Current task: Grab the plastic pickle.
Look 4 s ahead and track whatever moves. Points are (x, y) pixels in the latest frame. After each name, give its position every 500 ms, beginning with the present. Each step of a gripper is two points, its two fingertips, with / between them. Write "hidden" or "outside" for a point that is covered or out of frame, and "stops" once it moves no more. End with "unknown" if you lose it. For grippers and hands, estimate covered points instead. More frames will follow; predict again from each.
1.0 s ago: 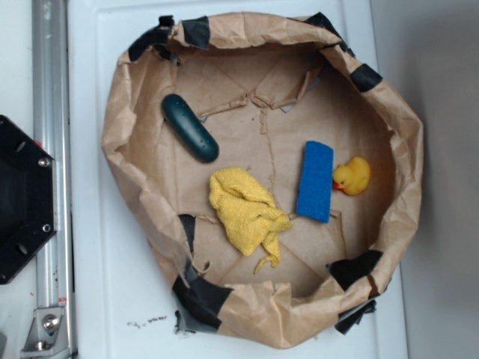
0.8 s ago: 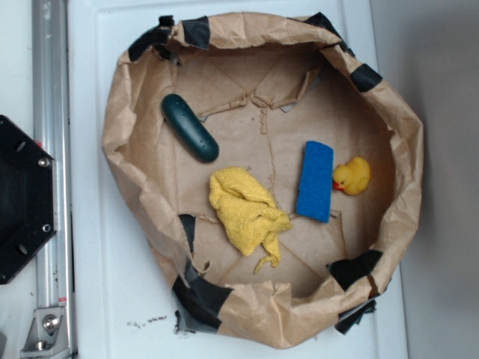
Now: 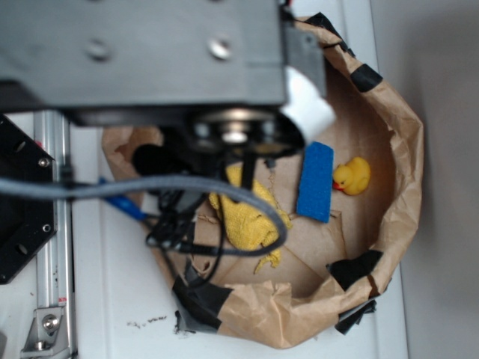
dark green plastic pickle: (190, 128) hidden hidden (190, 128) (190, 128) (190, 128) (190, 128) (200, 119) (212, 108)
black robot gripper: (196, 153)/(247, 125) (223, 153)/(274, 126) (245, 146)/(296, 120) (267, 111)/(317, 81) (190, 105)/(239, 75) (185, 113)/(232, 84) (172, 135)/(214, 108) (189, 126)/(211, 111) (201, 114)/(224, 99)

